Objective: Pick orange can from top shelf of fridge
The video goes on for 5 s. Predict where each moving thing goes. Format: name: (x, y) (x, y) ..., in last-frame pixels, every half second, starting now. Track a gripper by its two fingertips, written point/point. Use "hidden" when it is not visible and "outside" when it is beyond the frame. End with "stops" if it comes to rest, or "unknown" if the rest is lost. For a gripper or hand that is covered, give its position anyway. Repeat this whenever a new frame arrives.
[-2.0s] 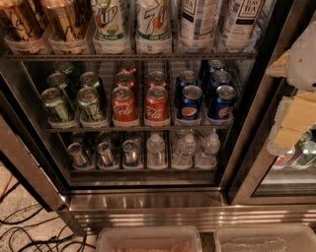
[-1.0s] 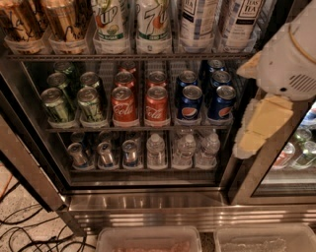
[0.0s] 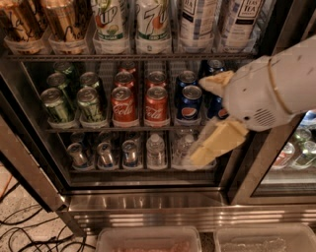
robot gripper: (187, 165)/(199, 82) (167, 161)/(187, 70) (147, 156)/(174, 57) (136, 150)/(168, 56) (107, 133)/(155, 54) (94, 122)/(147, 47) (81, 111)/(140, 39) (78, 103)/(146, 40) (58, 106)/(131, 42) (39, 112)/(111, 42) (31, 111)/(104, 41)

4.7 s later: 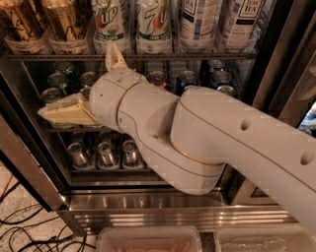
robot gripper: (39, 112)/(111, 42) (27, 110)/(101, 40) (24, 103)/(102, 41) (28, 92)/(112, 44) (38, 76)/(127, 48) (35, 79)/(125, 48) (31, 87)/(120, 47) (29, 91)/(116, 46) (25, 89)/(114, 44) (21, 84)/(111, 39) (17, 78)/(108, 35)

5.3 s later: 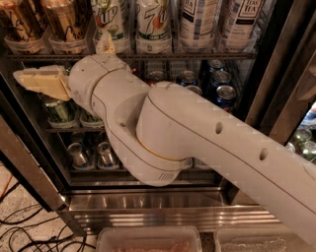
robot gripper: (14, 74)/(106, 32) (26, 64)/(94, 34) (27, 63)/(92, 34) (26, 63)/(94, 33) (30, 59)/(91, 31) (32, 54)/(88, 27) (30, 47)/(83, 21) (31, 43)/(82, 18) (35, 39)/(84, 16) (39, 35)/(85, 14) (36, 34)/(84, 12)

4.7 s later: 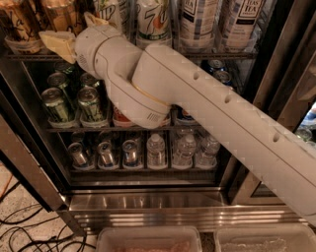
orange LaCroix can: (65, 22) (65, 22) (65, 22) (65, 21) (66, 21) (65, 22) (65, 22) (65, 21) (59, 13) (49, 10) (40, 15)
robot gripper: (40, 33)/(86, 13) (34, 35)/(83, 12) (34, 31)/(81, 10) (37, 25)/(81, 7) (39, 19)/(80, 4) (39, 20)/(78, 5) (39, 19)/(78, 5) (38, 17)/(77, 4) (32, 9)/(72, 0) (20, 6)/(62, 0) (10, 18)/(54, 2)

